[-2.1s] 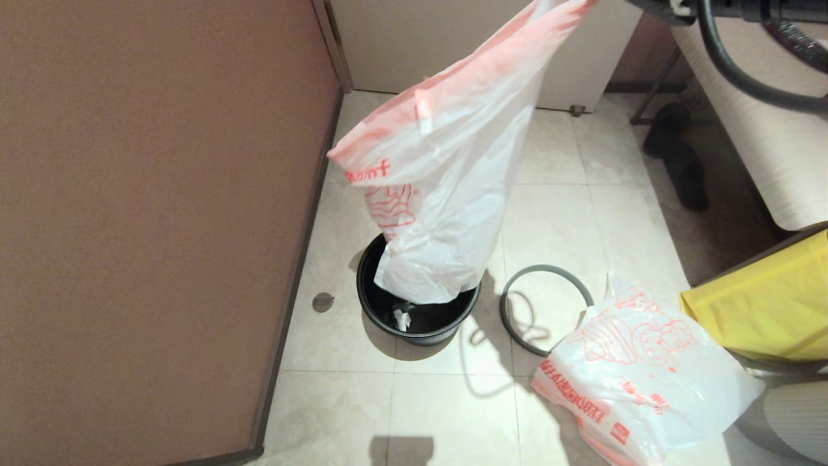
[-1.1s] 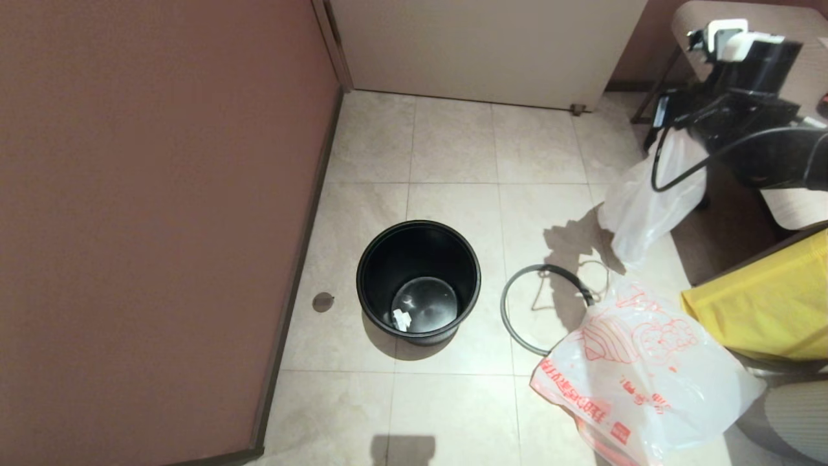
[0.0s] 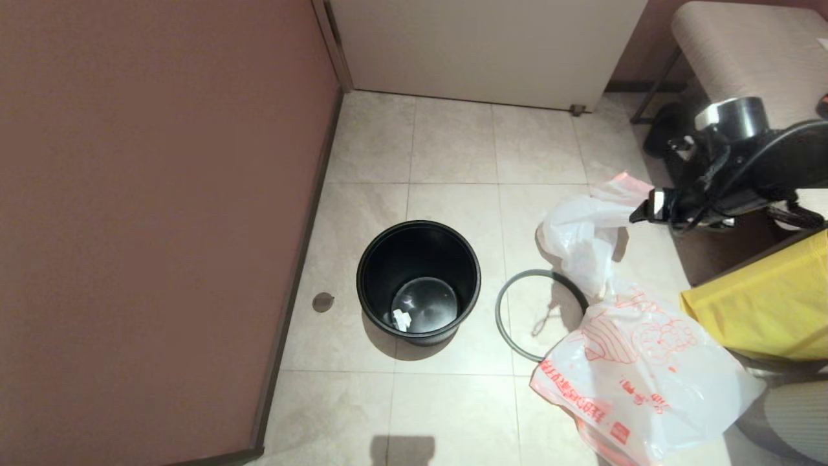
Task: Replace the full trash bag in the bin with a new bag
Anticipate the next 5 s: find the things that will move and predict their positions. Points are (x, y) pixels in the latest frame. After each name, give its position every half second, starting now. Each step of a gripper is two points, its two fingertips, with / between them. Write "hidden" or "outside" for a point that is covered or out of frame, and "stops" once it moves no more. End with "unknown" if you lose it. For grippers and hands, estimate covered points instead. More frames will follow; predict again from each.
robot's right gripper: (632, 217)/(679, 222) (687, 288)/(737, 310) (769, 356)/(771, 357) (760, 395)/(770, 401) (718, 415)/(765, 439) (681, 381)/(738, 404) (725, 387)/(788, 416) (739, 425)/(797, 454) (708, 416)/(754, 433) (687, 423)/(731, 440) (669, 389)/(697, 412)

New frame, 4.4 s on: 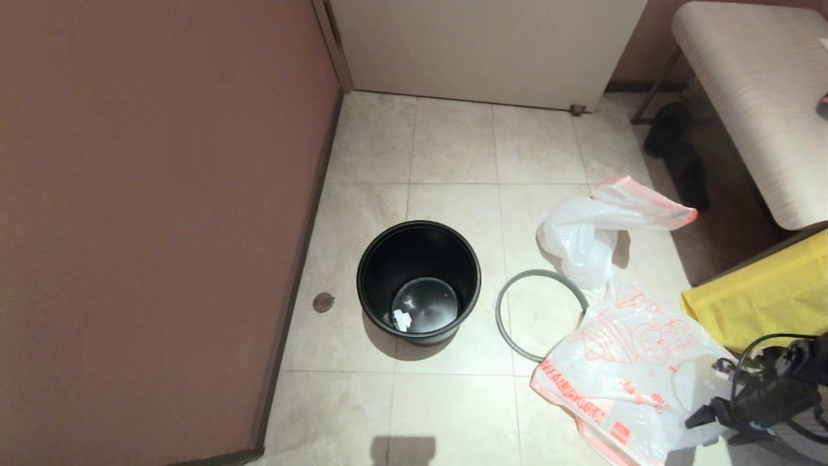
white bag with red print: (643, 373) (632, 366) (621, 359) (612, 351) (626, 341) (641, 330) (652, 312) (644, 243) (629, 215) (608, 216) (596, 219)
robot's left gripper: outside outside outside outside outside outside outside outside outside (91, 436)/(93, 438) (296, 294)/(297, 295)
robot's right gripper: (689, 426)/(735, 441) (671, 395)/(700, 419) (658, 374)/(684, 395) (624, 369)/(651, 387) (631, 377)/(638, 381) (651, 359)/(652, 360) (675, 298)/(676, 299) (673, 216)/(674, 217) (662, 210)/(664, 211) (629, 204)/(630, 205) (605, 194)/(606, 195)

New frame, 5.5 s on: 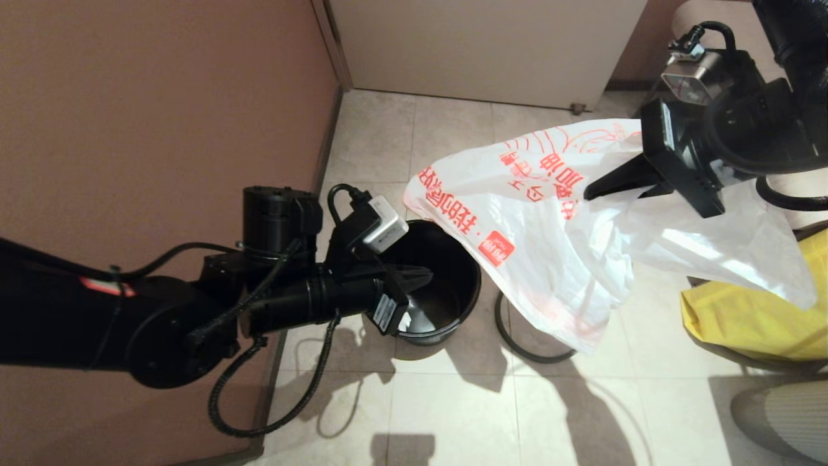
white bag with red print: (591, 225) (593, 222) (593, 220) (584, 212) (576, 225) (586, 240) (596, 254) (604, 261) (603, 270) (599, 281) (562, 279)
robot's left gripper: (425, 273)/(426, 275) (420, 218)/(449, 249) (425, 199)/(469, 246) (430, 216)/(474, 273) (430, 156)/(489, 205) (421, 151)/(483, 202) (425, 154)/(479, 194) (477, 190)/(480, 193) (492, 208)/(494, 209) (454, 185)/(455, 186) (431, 188)/(432, 189)
robot's right gripper: (589, 191)/(590, 192) (594, 186)/(595, 187) (591, 179)/(592, 180) (580, 168)/(581, 169) (569, 183)/(570, 185) (583, 192)/(584, 194) (593, 218)/(595, 219) (591, 223)/(592, 224) (597, 226)/(598, 227) (610, 244)/(631, 257) (663, 239)/(714, 268)

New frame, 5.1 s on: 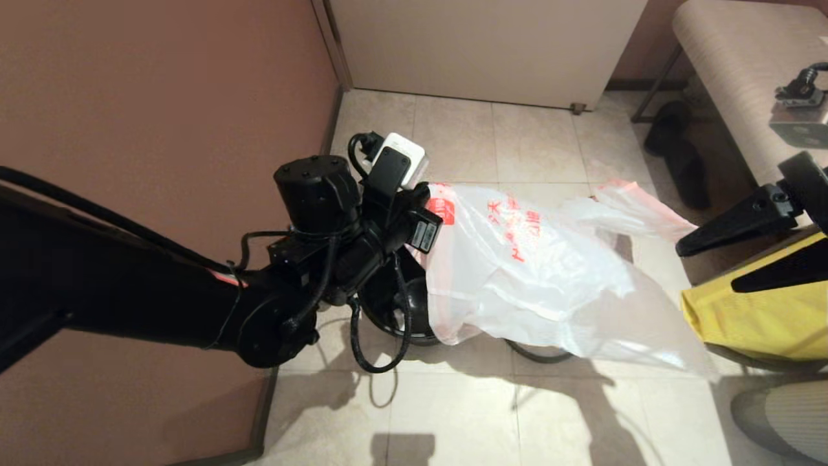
white bag with red print: (547, 277) (505, 264) (502, 269) (502, 277) stops
robot's left gripper: (427, 188)/(428, 188) (431, 184)/(432, 184) (430, 188)/(431, 188) (443, 256)/(444, 256) (445, 301)/(446, 302) (466, 304)/(484, 324) (479, 287)/(498, 328) (490, 281)/(495, 331) (497, 277)/(488, 324) (502, 271)/(490, 317) (504, 233)/(498, 277)
robot's right gripper: (677, 248)/(733, 279) (689, 268)/(757, 303) (676, 276)/(749, 312) (642, 280)/(715, 314) (667, 314)/(693, 325) (684, 317)/(686, 318) (701, 303)/(702, 304) (706, 304)/(708, 305) (707, 310)/(709, 311) (709, 316)/(710, 317) (714, 316)/(716, 317)

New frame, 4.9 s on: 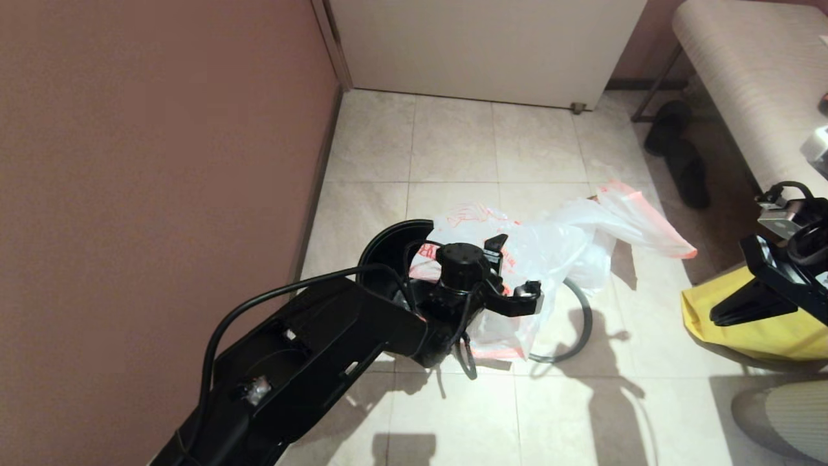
white bag with red print: (497, 274) (497, 274) (496, 272) (492, 263) (492, 218) (476, 193) (449, 186) (420, 189) (389, 196) (341, 191) (295, 183)
robot's left gripper: (503, 236)/(497, 281) (504, 222)/(501, 265) (499, 238)/(501, 255) (493, 218)/(493, 219) (456, 148)/(458, 148) (439, 146)/(441, 146) (403, 188)/(404, 188) (379, 137)/(381, 137) (366, 123)/(367, 121) (318, 85)/(318, 82) outside
robot's right gripper: (713, 316)/(715, 317) (718, 319)/(720, 320) (716, 321)/(717, 322) (725, 312)/(726, 313) (767, 299)/(769, 300) (814, 299)/(815, 300) outside outside outside outside outside

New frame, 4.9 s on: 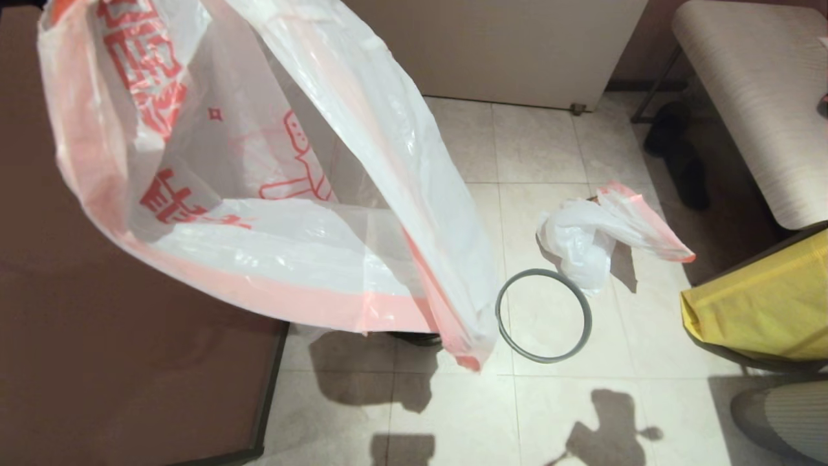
white bag with red print: (285, 179) (358, 209) (399, 236) (399, 236) (362, 225) (362, 249) (372, 240) (384, 210) (396, 177) (409, 130) (422, 156)
robot's left gripper: outside (330, 100)/(330, 98) (409, 150)/(410, 149) (409, 145)/(410, 143) (335, 32)/(335, 29) (337, 84)/(337, 81) (360, 160)/(360, 158) (366, 86)/(366, 84) (382, 81)/(381, 79) outside (393, 51)/(392, 49)
robot's right gripper: outside outside outside outside outside outside outside outside (783, 387)/(784, 388) (711, 348)/(711, 349) (709, 314)/(710, 314)

